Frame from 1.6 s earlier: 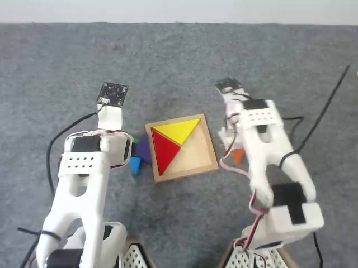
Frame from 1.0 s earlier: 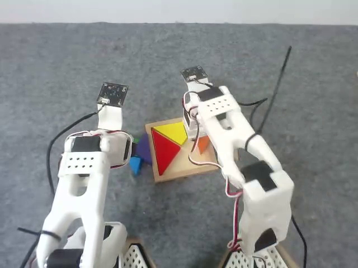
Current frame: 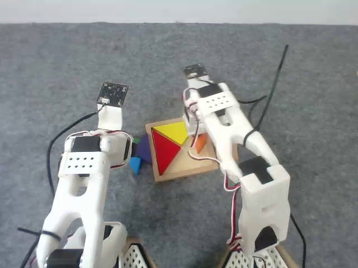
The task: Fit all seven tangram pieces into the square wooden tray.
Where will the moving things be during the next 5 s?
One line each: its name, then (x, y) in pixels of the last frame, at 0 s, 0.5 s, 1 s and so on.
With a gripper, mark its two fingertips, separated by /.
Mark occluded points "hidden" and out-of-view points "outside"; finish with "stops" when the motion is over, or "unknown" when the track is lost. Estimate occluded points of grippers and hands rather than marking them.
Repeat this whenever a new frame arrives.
right gripper: (195, 134)/(209, 130) (194, 132)/(207, 128) (192, 130)/(206, 126) (189, 132)/(202, 127) (195, 133)/(208, 127) (216, 141)/(229, 134) (224, 157)/(236, 147) (226, 156)/(237, 147) (209, 149)/(216, 139) (194, 146)/(196, 136) (186, 148)/(186, 137)

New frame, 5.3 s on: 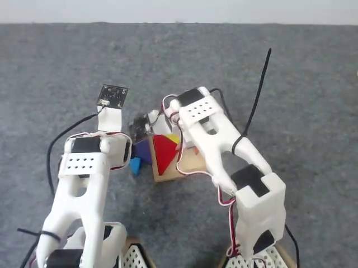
right gripper: (186, 147)/(187, 137) (183, 147)/(189, 140) (180, 146)/(190, 143) (179, 145)/(190, 142) (177, 151)/(188, 147) (178, 158)/(188, 154) (180, 163)/(189, 160) (184, 155)/(193, 152) (190, 148)/(198, 146) (192, 151)/(199, 149) (189, 155)/(196, 153)

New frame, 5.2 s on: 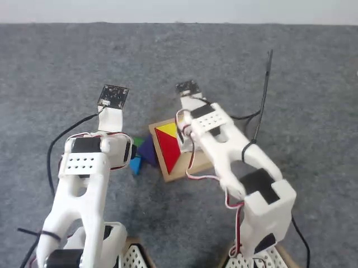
orange parallelogram piece: hidden hidden (204, 131) (199, 135) (196, 140) stops
small tan triangle piece: hidden hidden (196, 138) (190, 142) (186, 145) stops
square wooden tray: (187, 145) (189, 142) (189, 142) (183, 145) (178, 147) stops
large red triangle piece: (169, 149) (172, 148) (172, 148) (166, 147) (161, 146) stops
purple triangle piece: (148, 151) (148, 151) (148, 151) (145, 151) (140, 151) (140, 151) (140, 151) (140, 151) (140, 151) (140, 151) hidden
left gripper: (106, 152)/(122, 153) (106, 152)/(122, 153) (106, 152)/(122, 153) (106, 152)/(122, 153) (106, 152)/(122, 153) (106, 152)/(122, 153) (108, 150)/(124, 152) (113, 146)/(131, 149) (118, 142)/(137, 147) (126, 146)/(144, 152) (118, 147)/(135, 153)
right gripper: (191, 150)/(199, 148) (194, 146)/(201, 143) (213, 136)/(220, 134) (213, 142)/(220, 141) (211, 152)/(219, 150) (207, 146)/(214, 144) (205, 150)/(213, 147) (227, 161)/(235, 159) (250, 173)/(257, 172) (261, 178)/(268, 176) (261, 178)/(268, 176)

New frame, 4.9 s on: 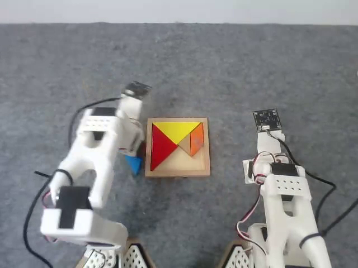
green square piece: hidden (114, 142) (114, 143) (110, 143) (107, 144) (107, 147) (107, 147) (106, 145) (105, 144) hidden hidden
purple triangle piece: hidden hidden (96, 141) hidden hidden hidden hidden hidden hidden hidden (86, 141)
left gripper: (123, 149)/(140, 154) (99, 142)/(116, 147) (101, 138)/(122, 144) (99, 136)/(120, 143) (96, 138)/(116, 147) (95, 141)/(114, 152) (95, 136)/(112, 146) (95, 135)/(112, 143) (94, 141)/(110, 150) (103, 136)/(114, 143) (128, 136)/(140, 143)

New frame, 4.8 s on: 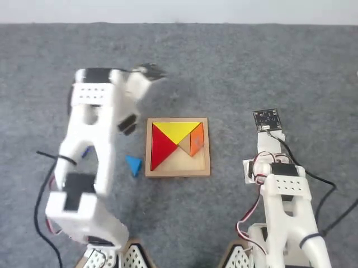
green square piece: hidden hidden hidden (178, 159) (181, 160) (185, 162) hidden hidden (178, 157) stops
left gripper: (116, 130)/(127, 136) (146, 144)/(159, 153) (169, 154)/(183, 165) (167, 147)/(176, 155) (170, 148)/(179, 153) (172, 143)/(180, 149) (180, 161)/(188, 167) (170, 157)/(178, 163) (147, 142)/(155, 147) (106, 142)/(117, 146) (74, 137)/(90, 145)
right gripper: (261, 178)/(268, 176) (268, 178)/(276, 177) (274, 178)/(281, 178) stops

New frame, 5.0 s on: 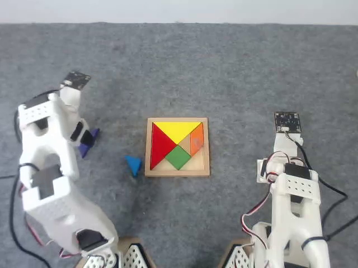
purple triangle piece: (86, 141) (86, 141) (86, 141) (86, 142) (84, 146) (84, 146) (84, 146) (86, 146) (90, 148) stops
left gripper: (74, 137)/(90, 145) (74, 135)/(93, 145) (76, 136)/(95, 149) (77, 137)/(94, 149) (76, 136)/(90, 146) (76, 137)/(91, 148) (77, 139)/(92, 150) (79, 140)/(95, 151) (86, 141)/(101, 151) (89, 142)/(105, 152) (88, 143)/(106, 155)

